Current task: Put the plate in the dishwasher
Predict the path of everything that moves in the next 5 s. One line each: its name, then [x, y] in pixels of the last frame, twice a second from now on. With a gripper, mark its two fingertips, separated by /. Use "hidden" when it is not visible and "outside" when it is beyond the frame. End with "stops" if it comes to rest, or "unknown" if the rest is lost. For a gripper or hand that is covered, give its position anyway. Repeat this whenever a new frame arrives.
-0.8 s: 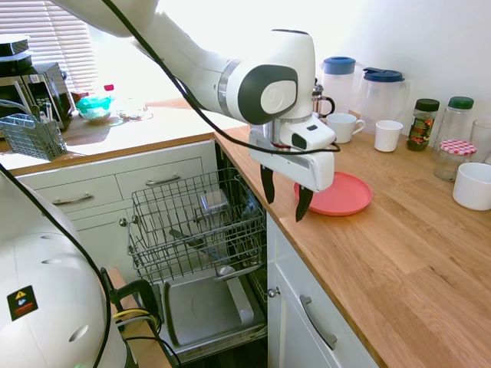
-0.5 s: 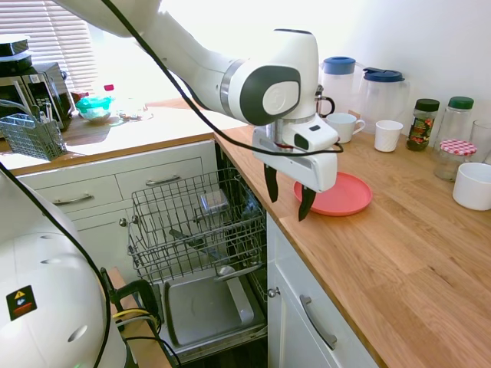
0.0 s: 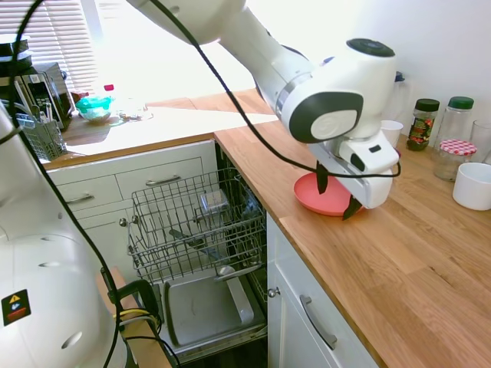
red plastic plate: [333, 193] [333, 193] [330, 191] [327, 188] [328, 176] [318, 126] [251, 88] [205, 152] [182, 197] [175, 206] [173, 209]
white gripper with black fingers: [321, 193]/[344, 219] [332, 193]/[349, 222] [335, 196]/[347, 217] [337, 200]/[344, 212] [347, 188]/[349, 194] [346, 124]/[348, 128] [271, 70]/[274, 74] [217, 130]/[220, 132] [183, 173]/[186, 171] [179, 183]/[183, 182] [163, 189]/[176, 192]

